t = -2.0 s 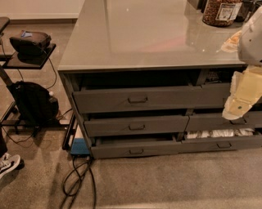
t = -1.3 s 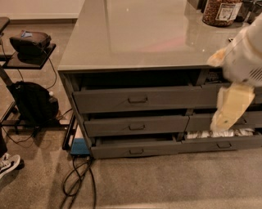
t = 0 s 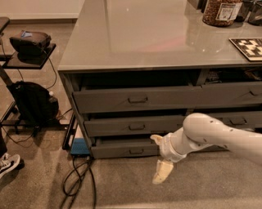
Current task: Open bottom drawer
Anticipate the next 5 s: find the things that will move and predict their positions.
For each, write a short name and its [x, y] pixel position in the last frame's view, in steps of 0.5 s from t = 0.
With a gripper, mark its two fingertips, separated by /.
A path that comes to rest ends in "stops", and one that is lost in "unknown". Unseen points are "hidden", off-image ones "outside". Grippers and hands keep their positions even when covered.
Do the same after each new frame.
white gripper with yellow fingers: [151, 137]/[154, 182] [148, 135]/[149, 178] [149, 133]/[148, 174] [162, 125]/[160, 165] [165, 124]/[165, 161] [166, 125]/[165, 161] [168, 127]/[165, 161] [169, 128]/[165, 162] [170, 130]/[165, 162] [170, 135]/[167, 166] [167, 139]/[165, 169]

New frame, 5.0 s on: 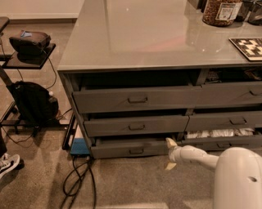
white gripper with yellow fingers: [167, 139]/[165, 169] [164, 139]/[164, 169] [165, 138]/[163, 166] [165, 136]/[162, 164] [164, 136]/[161, 163] [163, 136]/[161, 160] [163, 138]/[159, 154] [161, 141]/[159, 152] [161, 142]/[159, 153] [161, 142]/[160, 154] [162, 144]/[160, 155]

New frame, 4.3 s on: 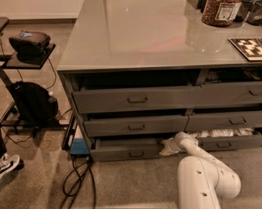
grey drawer with metal handle: [135, 144] [135, 145] [135, 145] [135, 146] [135, 148] [135, 150] [136, 152] [136, 155] [136, 156] [136, 157] [136, 160]
white gripper with yellow fingers: [161, 142]/[160, 153] [161, 143]/[160, 154] [162, 145]/[161, 155] [162, 146]/[161, 157] [163, 149]/[161, 160] [163, 152]/[162, 163] [163, 156]/[162, 167] [164, 159]/[163, 170] [164, 161]/[164, 172] [164, 163]/[164, 175] [165, 166]/[165, 179]

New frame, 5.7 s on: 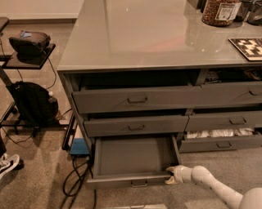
grey drawer with metal handle: [136, 161] [136, 164] [137, 165] [137, 167] stops
white gripper with yellow fingers: [166, 169]/[165, 182] [167, 174]/[166, 187] [167, 176]/[167, 189] [167, 179]/[167, 191] [168, 180]/[168, 192] [169, 182]/[169, 193] [169, 184]/[168, 192] [169, 183]/[168, 191] [170, 178]/[169, 196] [172, 172]/[171, 203] [172, 168]/[173, 204]

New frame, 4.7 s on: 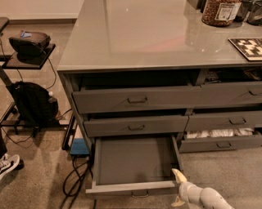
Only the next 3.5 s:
white gripper with yellow fingers: [172, 169]/[172, 205] [172, 167]/[173, 203] [172, 165]/[174, 201] [175, 156]/[177, 194] [176, 151]/[180, 192] [176, 147]/[181, 190] [176, 143]/[180, 189] [176, 136]/[179, 184]

